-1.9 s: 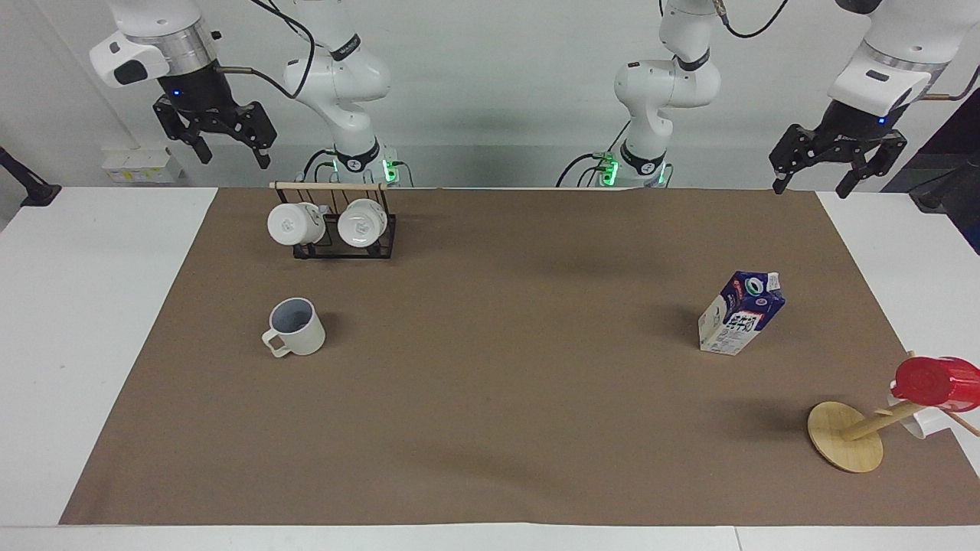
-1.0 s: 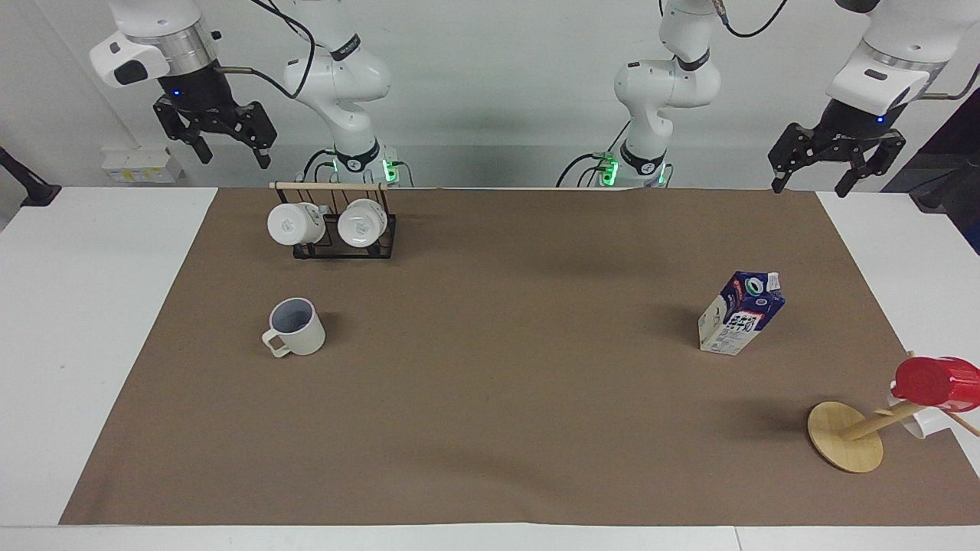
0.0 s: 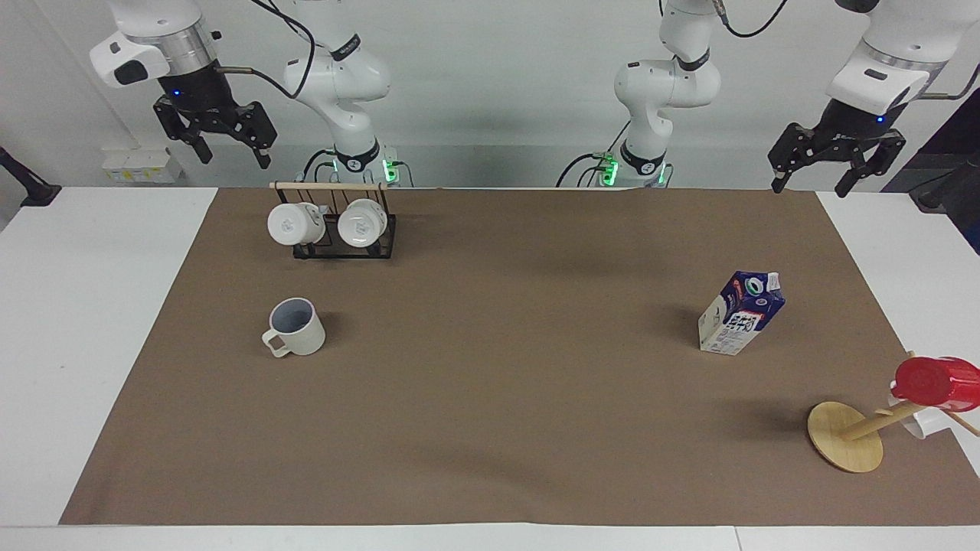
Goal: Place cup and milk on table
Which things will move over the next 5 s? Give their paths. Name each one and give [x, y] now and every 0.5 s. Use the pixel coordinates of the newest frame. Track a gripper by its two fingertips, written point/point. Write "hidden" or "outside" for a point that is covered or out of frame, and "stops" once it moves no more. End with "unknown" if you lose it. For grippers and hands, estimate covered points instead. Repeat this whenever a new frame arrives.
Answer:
white mug with dark interior: [296, 328] [296, 328] [296, 328] [296, 328] [296, 328] [296, 328] [296, 328] [296, 328] [294, 328] [298, 325] [315, 310]
robot's right gripper: [209, 160]/[263, 165] [209, 160]/[263, 165] [209, 160]/[263, 165] [218, 189]/[271, 193] [249, 260]/[299, 264] [273, 300]/[320, 302] [287, 317]/[331, 319] [294, 324]/[335, 324] [312, 327]/[317, 327] [323, 329]/[325, 329] [320, 301]/[322, 302]

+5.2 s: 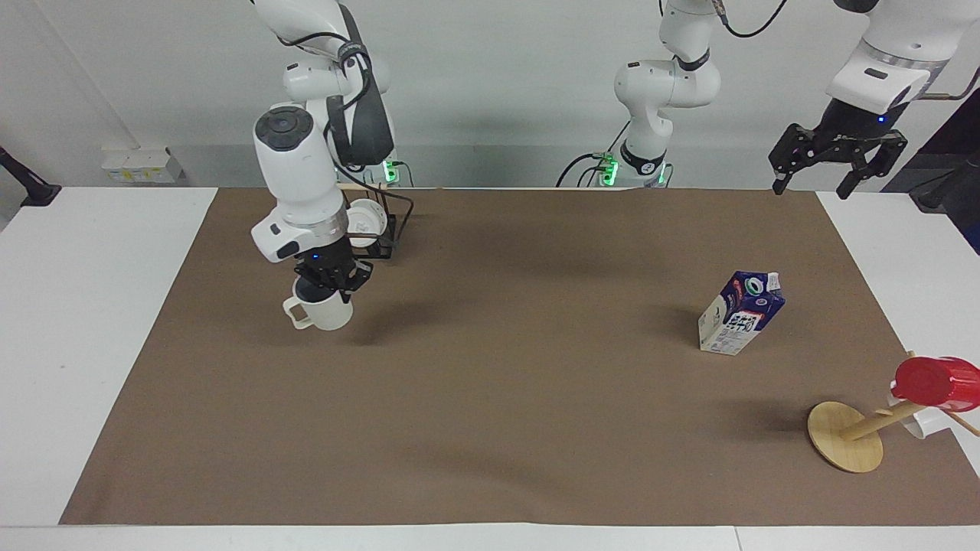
white mug with dark interior: [322, 303] [402, 302] [450, 308] [475, 320] [476, 328] stops
blue and white milk carton: [741, 312] [741, 312] [741, 312] [741, 312] [741, 312] [741, 312] [741, 312] [741, 312] [741, 312] [737, 317] [678, 320]
robot's left gripper: [781, 191]/[841, 195] [782, 191]/[841, 195] [782, 191]/[842, 195] [782, 191]/[842, 195] [782, 193]/[842, 196] [768, 250]/[824, 252] [752, 286]/[806, 291] [743, 294]/[794, 301] [734, 296]/[782, 302] [741, 300]/[766, 303] [685, 301]/[708, 302]
robot's right gripper: [343, 300]/[345, 300] [424, 299]/[426, 300] [479, 302]/[481, 302] [497, 323]/[499, 323] [497, 327]/[499, 327] [496, 328]/[498, 328] [497, 327]/[498, 327] [489, 323]/[514, 324] [464, 318]/[509, 321] [399, 291]/[448, 295] [326, 265]/[376, 270]

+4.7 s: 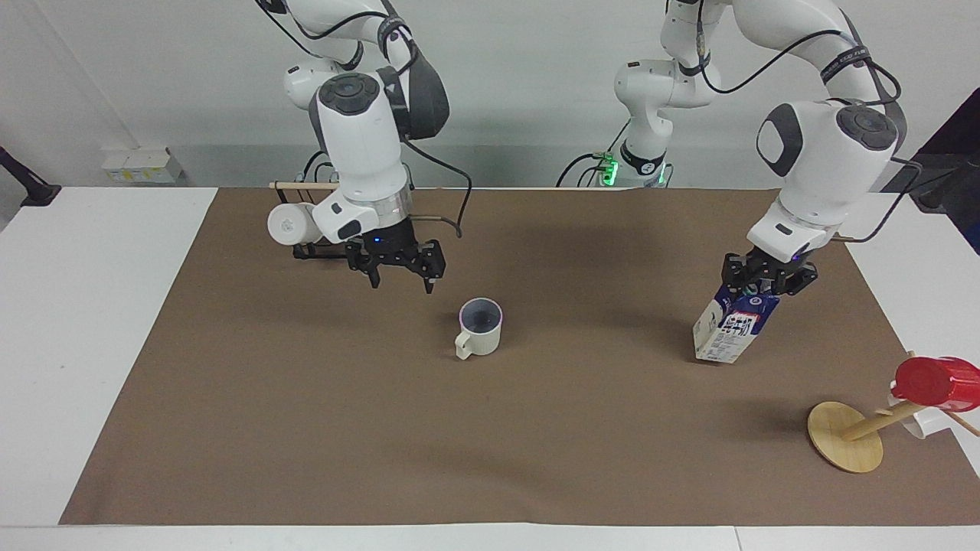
blue and white milk carton: [735, 320] [651, 320] [588, 330] [556, 336] stops
robot's left gripper: [735, 301]/[760, 304] [647, 298]/[671, 298] [579, 315]/[601, 314] [541, 314]/[563, 313] [536, 313]/[562, 313] [525, 309]/[574, 308] [529, 297]/[579, 297] [613, 239]/[667, 237] [738, 218]/[797, 219] [770, 200]/[830, 202] [768, 198]/[827, 201]
robot's right gripper: [378, 285]/[427, 290] [298, 251]/[349, 256] [229, 222]/[282, 227] [199, 176]/[255, 181] [201, 161]/[258, 165] stops

